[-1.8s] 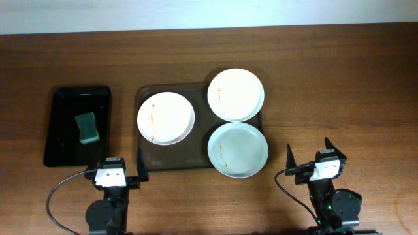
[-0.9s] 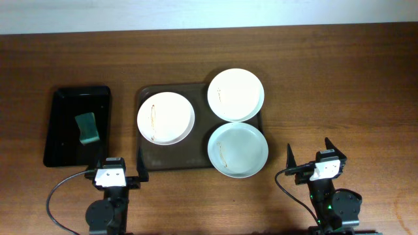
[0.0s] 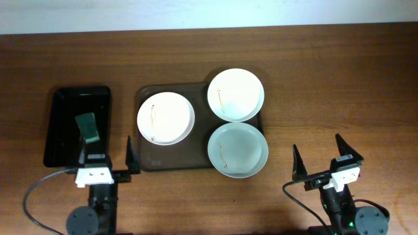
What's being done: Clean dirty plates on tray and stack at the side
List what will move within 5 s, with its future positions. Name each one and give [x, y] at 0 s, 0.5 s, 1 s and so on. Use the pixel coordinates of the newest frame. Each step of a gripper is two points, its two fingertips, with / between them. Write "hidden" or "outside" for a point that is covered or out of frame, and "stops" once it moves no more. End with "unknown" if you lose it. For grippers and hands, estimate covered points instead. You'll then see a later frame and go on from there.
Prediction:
green sponge: [87, 128] [87, 128] [87, 128] [87, 128] [87, 128] [87, 129] [87, 130] [88, 131] [80, 118] [80, 112] [79, 107]
robot's left gripper: [85, 138]/[127, 136] [66, 64]/[108, 62] [68, 82]/[103, 75] [74, 92]/[106, 84] [81, 95]/[102, 89] [74, 133]/[94, 129] [82, 131]/[93, 128] [91, 132]/[91, 132] [77, 110]/[77, 110] [78, 110]/[78, 110] [91, 103]/[91, 103]
robot's right gripper: [295, 144]/[335, 134] [272, 79]/[305, 67] [175, 103]/[204, 96] [179, 105]/[194, 103] [191, 117]/[192, 117] stops

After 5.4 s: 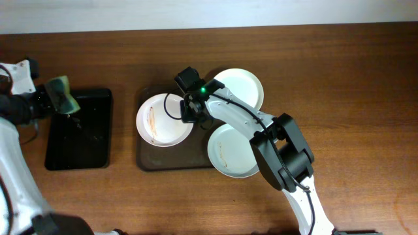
green sponge: [62, 95] [54, 94] [47, 93] [47, 92] [62, 101] [114, 114] [160, 118] [161, 127] [153, 126] [153, 113] [160, 112]
robot's left gripper: [63, 97]/[63, 97] [49, 95]/[49, 95] [48, 94]/[48, 94] [48, 94]/[48, 94] [56, 89]/[56, 89] [133, 94]/[133, 94] [148, 114]/[148, 114] [156, 109]/[156, 109] [166, 116]/[166, 116] [148, 120]/[148, 120] [169, 111]/[169, 111]

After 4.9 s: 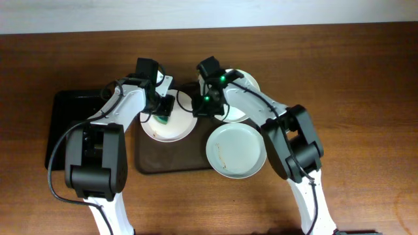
pale pink plate: [168, 116] [164, 124] [172, 122] [189, 114] [188, 112] [187, 111] [185, 108] [179, 111] [172, 114] [169, 117] [167, 114]
green sponge: [163, 112] [152, 114] [139, 99] [125, 70] [125, 71] [125, 71] [127, 73] [133, 79] [138, 85] [149, 105] [159, 124]
robot's left gripper: [168, 111]/[168, 111] [164, 124]/[164, 124] [152, 122]/[152, 122] [126, 67]/[126, 67] [125, 69]/[125, 69] [125, 69]/[125, 69] [125, 66]/[125, 66] [124, 65]/[124, 65] [118, 73]/[118, 73] [156, 113]/[156, 113] [158, 129]/[158, 129]
robot's right gripper: [194, 116]/[194, 116] [189, 121]/[189, 121] [189, 120]/[189, 120] [208, 109]/[208, 109] [207, 111]/[219, 111] [211, 111]/[211, 111] [215, 95]/[215, 95] [216, 87]/[216, 87] [208, 100]/[209, 100] [196, 113]/[196, 113] [197, 116]/[197, 116]

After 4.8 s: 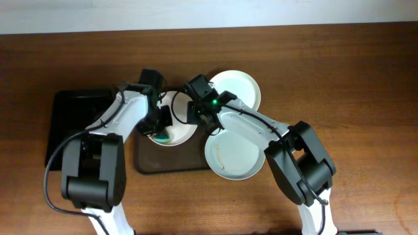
pale pink plate: [170, 119] [162, 107] [165, 112] [163, 111] [165, 109] [163, 121] [164, 110] [169, 109] [186, 107] [198, 70] [220, 80]
green sponge: [160, 130] [158, 114] [153, 123] [156, 114] [165, 112] [156, 123] [149, 113] [156, 93] [128, 72] [143, 86] [153, 88]
robot's left gripper: [162, 131]/[162, 131] [149, 115]/[149, 115] [154, 122]/[154, 122] [142, 117]/[142, 117] [166, 127]/[166, 127] [158, 120]/[158, 120] [145, 116]/[145, 116] [171, 101]/[171, 101] [125, 69]/[125, 69] [145, 87]/[145, 87] [157, 88]/[157, 88]
robot's right gripper: [197, 115]/[197, 115] [197, 115]/[197, 115] [190, 111]/[190, 111] [189, 114]/[190, 114] [190, 115]/[190, 115] [189, 117]/[189, 117] [189, 117]/[189, 117] [191, 115]/[191, 115] [216, 92]/[216, 92] [228, 73]/[228, 73] [232, 77]/[232, 77]

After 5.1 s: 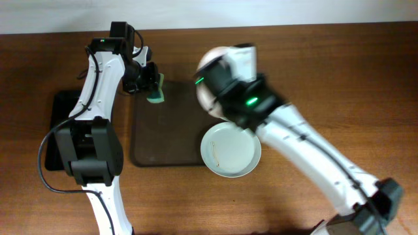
pale pink plate: [224, 82] [346, 99] [329, 118] stops
light blue plate: [231, 149] [231, 149] [231, 149] [230, 149] [229, 146] [181, 122] [174, 124] [172, 125] [170, 126] [168, 126] [166, 127]
cream white plate: [236, 95] [236, 95] [236, 95] [236, 94] [235, 92] [234, 93] [234, 96] [233, 103] stops
green sponge: [155, 89] [152, 89] [152, 89] [152, 89] [152, 89] [134, 84] [133, 83] [133, 82] [136, 92] [141, 108] [147, 123]
robot's left gripper: [157, 88]/[157, 88] [153, 87]/[153, 87] [153, 88]/[153, 88] [153, 88]/[153, 88] [153, 88]/[153, 88] [133, 82]/[133, 82] [133, 82]/[133, 82] [133, 81]/[133, 81] [134, 81]/[134, 81] [145, 94]/[145, 94] [151, 124]/[151, 124]
robot's right gripper: [257, 75]/[257, 75] [372, 116]/[372, 116] [343, 137]/[350, 145] [263, 133]/[275, 138] [257, 150]/[257, 150] [205, 125]/[205, 125] [237, 99]/[247, 101] [231, 123]/[239, 124] [195, 116]/[204, 116] [195, 120]/[195, 120] [193, 122]/[193, 122]

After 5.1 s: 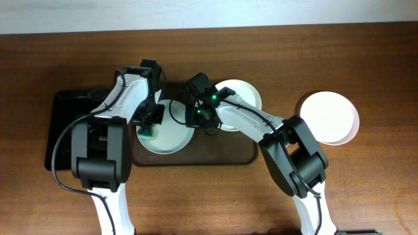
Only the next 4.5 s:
light blue plate: [165, 127] [171, 115] [169, 120] [165, 131] [165, 117] [163, 130] [168, 114] [165, 123] [176, 114] [185, 87]
green sponge: [148, 127] [166, 105] [163, 113] [153, 131] [151, 104] [154, 135] [170, 92] [152, 88] [132, 84] [123, 81]
robot's left gripper: [148, 130]/[148, 130] [168, 98]/[168, 98] [158, 106]/[158, 106] [157, 132]/[157, 132] [149, 105]/[149, 105] [157, 138]/[157, 138] [169, 93]/[169, 93] [143, 97]/[143, 97] [144, 83]/[144, 83] [123, 79]/[123, 79]
robot's right gripper: [192, 122]/[193, 122] [198, 118]/[198, 118] [196, 120]/[196, 120] [192, 124]/[192, 124] [192, 119]/[192, 119] [190, 123]/[190, 123] [195, 119]/[195, 119] [189, 121]/[189, 121] [194, 123]/[194, 123] [196, 87]/[196, 87]

